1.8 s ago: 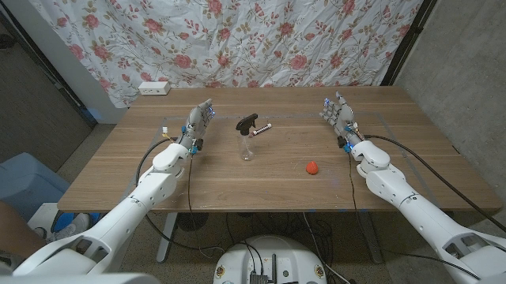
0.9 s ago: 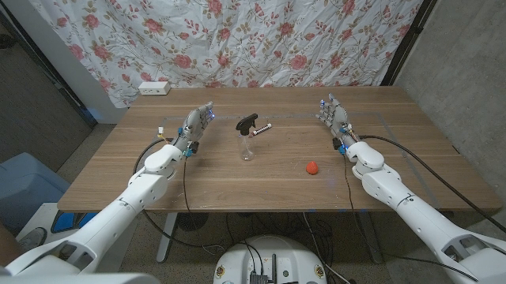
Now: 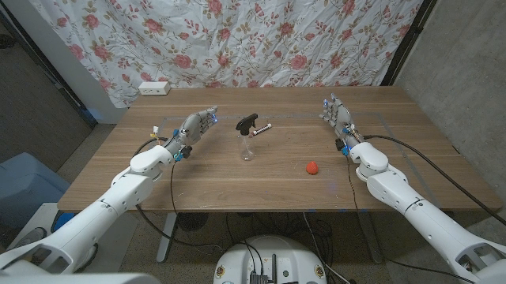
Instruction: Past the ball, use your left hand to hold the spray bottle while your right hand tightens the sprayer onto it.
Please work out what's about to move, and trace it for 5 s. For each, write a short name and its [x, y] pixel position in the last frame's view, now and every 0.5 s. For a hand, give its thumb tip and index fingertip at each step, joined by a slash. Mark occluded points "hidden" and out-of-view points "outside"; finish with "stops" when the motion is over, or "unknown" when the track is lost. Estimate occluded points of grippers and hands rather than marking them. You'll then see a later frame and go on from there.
left robot hand: [217, 106]/[217, 118] [217, 109]/[217, 119] [221, 112]/[220, 121] [226, 116]/[223, 123] [228, 128]/[228, 123] [231, 141]/[234, 123] [238, 145]/[239, 128] [245, 149]/[243, 133] [250, 150]/[247, 135] [252, 150]/[250, 136] [254, 150]/[253, 137]

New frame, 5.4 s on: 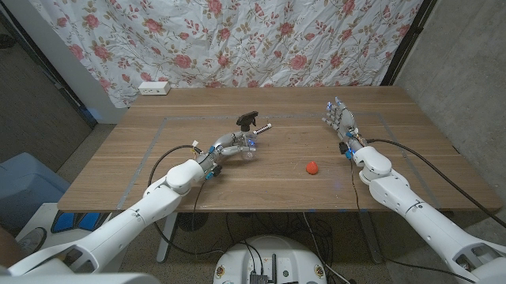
clear spray bottle with black sprayer: [247, 136] [249, 133] [252, 127] [254, 122] [258, 118] [262, 115] [267, 112] [271, 111] [273, 112] stops
left robot hand: [256, 149]/[255, 137] [258, 146]/[256, 135] [261, 141]/[260, 130] [264, 136]/[263, 125] [269, 132]/[267, 121] [273, 128]/[270, 118] [278, 126]/[274, 115] [281, 125]/[277, 113] [283, 126]/[279, 113] stops
right robot hand: [337, 98]/[329, 103] [338, 98]/[330, 103] [339, 93]/[331, 98] [341, 88]/[332, 93] [339, 84]/[332, 88] [335, 83]/[329, 82] [330, 83]/[324, 79] [320, 81]/[320, 75] [313, 83]/[314, 74] [305, 89]/[306, 76] [295, 94]/[299, 78]

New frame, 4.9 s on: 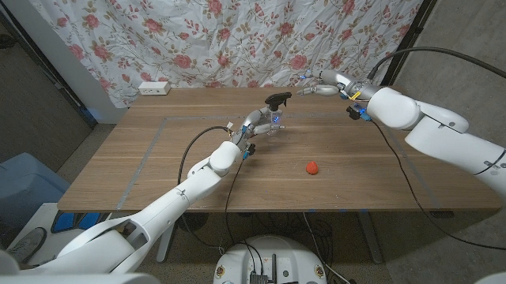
right robot hand: [296, 94]/[300, 77] [291, 96]/[295, 80] [285, 99]/[291, 84] [280, 101]/[288, 87] [279, 102]/[287, 89] [278, 103]/[287, 92] [277, 104]/[287, 94] [276, 105]/[287, 94] [275, 105]/[286, 94] stops

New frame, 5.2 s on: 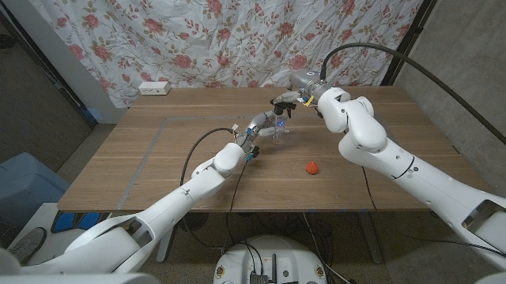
right robot hand: [273, 101]/[288, 95] [274, 100]/[288, 95] [275, 100]/[288, 96] [276, 99]/[288, 96] [275, 99]/[288, 95] [272, 94]/[287, 91] [278, 90]/[289, 84] [284, 95]/[289, 85] [287, 99]/[287, 86] [289, 103]/[285, 87] [291, 106]/[283, 89]

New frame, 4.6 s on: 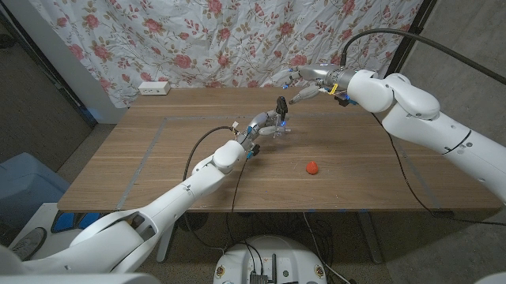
right robot hand: [289, 103]/[285, 88] [291, 106]/[282, 90] [295, 108]/[281, 92] [296, 110]/[281, 96] [296, 113]/[282, 100] [295, 113]/[283, 102] [293, 113]/[286, 104] [291, 113]/[288, 106] [288, 111]/[290, 105] [283, 110]/[292, 101] [279, 108]/[293, 99]

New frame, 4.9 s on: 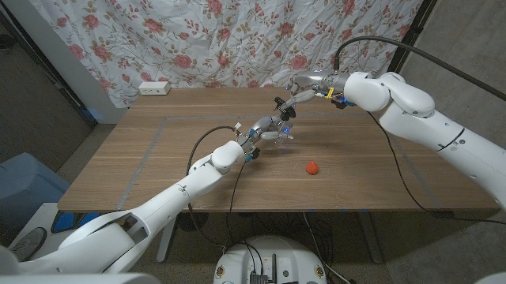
right robot hand: [279, 109]/[293, 99] [279, 107]/[293, 101] [279, 105]/[294, 103] [279, 100]/[296, 104] [284, 96]/[297, 98] [288, 95]/[297, 93] [294, 99]/[292, 89] [297, 102]/[289, 88] [298, 104]/[287, 90] [297, 106]/[285, 94] [294, 108]/[282, 97]

